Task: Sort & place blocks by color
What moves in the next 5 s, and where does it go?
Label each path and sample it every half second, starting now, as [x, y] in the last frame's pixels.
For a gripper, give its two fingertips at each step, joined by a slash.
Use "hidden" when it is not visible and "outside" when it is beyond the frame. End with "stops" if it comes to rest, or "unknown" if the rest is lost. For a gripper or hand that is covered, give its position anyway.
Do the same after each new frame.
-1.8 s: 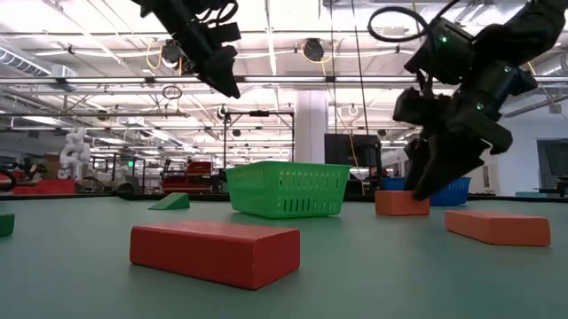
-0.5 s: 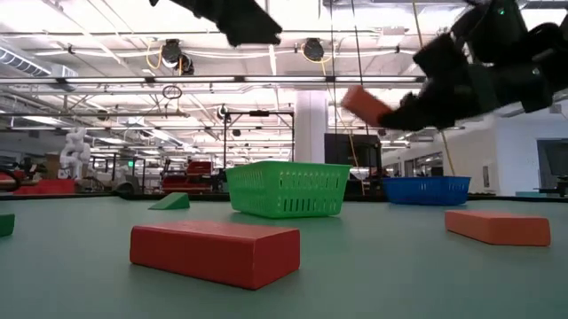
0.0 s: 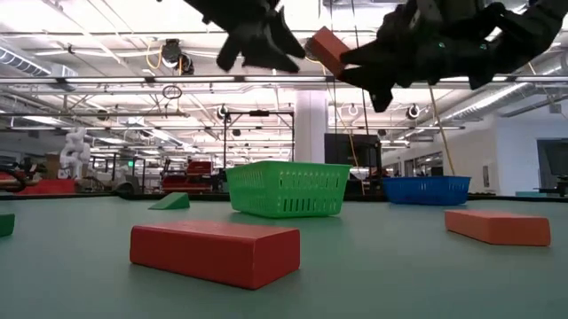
orange rectangular block: [329, 51] [327, 61] [325, 70] [326, 67] [327, 60] [329, 64] [291, 51] [244, 32] [206, 18] hidden hidden
robot's left gripper: [305, 58]/[299, 73] [319, 52]/[312, 70] [327, 45]/[319, 62] [326, 47]/[319, 63] [326, 47]/[319, 63] [329, 61]/[324, 72] [319, 65]/[316, 75] [285, 34]/[284, 40] [172, 14]/outside outside outside
robot's right gripper: [340, 61]/[337, 74] [336, 75]/[332, 88] [335, 80]/[332, 92] [336, 76]/[333, 89] [337, 69]/[333, 83] [338, 69]/[334, 83] [336, 68]/[331, 85] [338, 78]/[332, 98] [350, 109]/[344, 125] [352, 111]/[344, 125] [348, 104]/[340, 118]

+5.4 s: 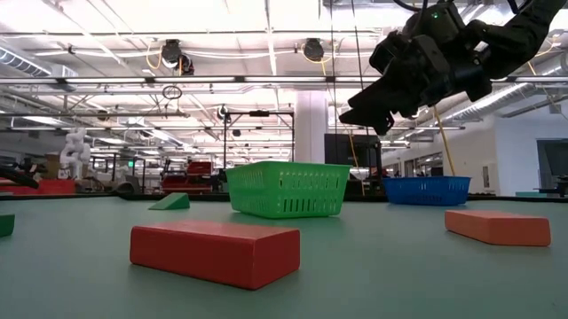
green triangular block: [172, 202] [172, 202] [172, 202] [172, 202] [172, 202] [171, 202] [181, 194] [216, 165] [266, 110] hidden hidden
robot's left gripper: outside [17, 110]/outside [151, 131]/[164, 134] [164, 171]/[183, 173] [162, 193]/[186, 194] [173, 201]/[196, 200] [177, 204]/[188, 205] [231, 161]/[241, 157] [276, 126]/[287, 120] [274, 127]/[293, 114] [163, 121]/[181, 94]
robot's right gripper: [348, 104]/[341, 119] [349, 110]/[343, 124] [349, 138]/[349, 145] [360, 154]/[359, 160] stops

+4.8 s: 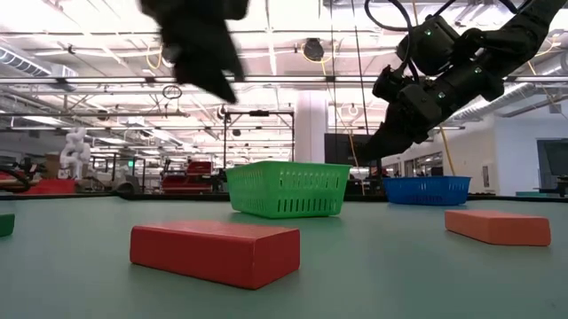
green rectangular block: [5, 225] [5, 225] [9, 223] [9, 223] [9, 223] [12, 225] [9, 226] [117, 182] [246, 136] hidden hidden
robot's left gripper: [237, 102]/[243, 78] [15, 160]/[40, 137] [4, 209]/[41, 201] outside outside outside outside/[12, 254] [97, 211]/[108, 212] [265, 130]/[273, 129] [282, 132]/[292, 131] [290, 103]/[304, 99]
robot's right gripper: [361, 155]/[360, 160] [355, 148]/[355, 155] [363, 149]/[360, 159] [359, 139]/[355, 149] [359, 139]/[355, 149] [358, 138]/[354, 149] [358, 138]/[354, 148] [357, 137]/[353, 147] [358, 139]/[353, 147] [361, 133]/[358, 141] [360, 129]/[355, 137]

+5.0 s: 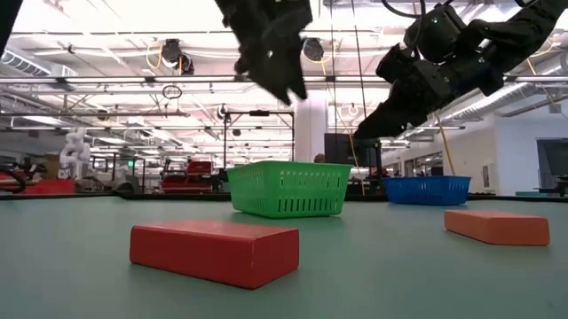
orange rectangular block: [497, 228] [497, 228] [497, 228] [497, 228] [497, 228] [497, 228] [497, 228] [483, 224] [461, 217] [441, 203] [330, 46]
robot's left gripper: [290, 103]/[304, 99] [316, 26]/[324, 14] [286, 13]/outside [281, 5]/outside outside outside outside outside outside outside outside
robot's right gripper: [360, 129]/[355, 137] [384, 135]/[374, 145] [388, 95]/[373, 106] [411, 142]/[406, 151] [428, 180]/[440, 183] [394, 157]/[398, 164] [477, 160]/[416, 160] [537, 222]/[458, 209] [513, 242]/[440, 223] [451, 223]/[436, 218] [295, 26]/[293, 25]

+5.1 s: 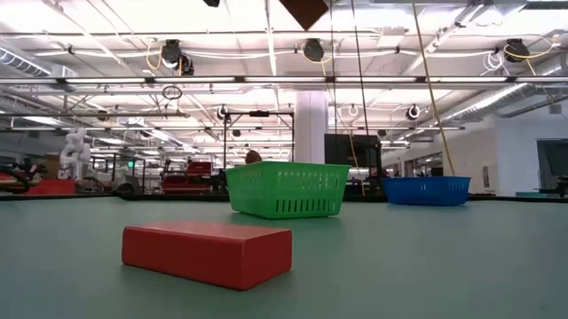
orange rectangular block: [304, 7] [286, 12] [286, 9] [287, 8] [273, 8] hidden hidden hidden hidden hidden hidden
robot's right gripper: outside [272, 5]/[274, 8] outside/[271, 0] outside/[271, 2] [273, 15]/[277, 19] [288, 44]/[289, 43] [288, 45]/[288, 41] [281, 31]/[283, 31] [301, 61]/[307, 62] [479, 146]/[467, 158] outside

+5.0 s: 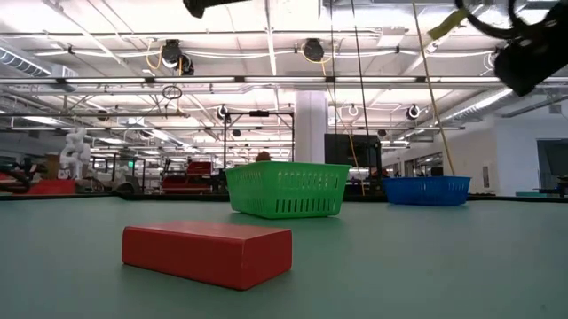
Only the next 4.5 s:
thin red block: hidden hidden hidden hidden hidden hidden [485, 123] [388, 132] [412, 148] hidden
robot's left gripper: outside outside outside outside outside outside outside outside [250, 3]/outside [246, 2]/outside
robot's right gripper: outside outside outside outside outside outside [451, 116]/[453, 121] [376, 131]/[382, 133] [406, 150]/[412, 151] [416, 161]/[431, 158]

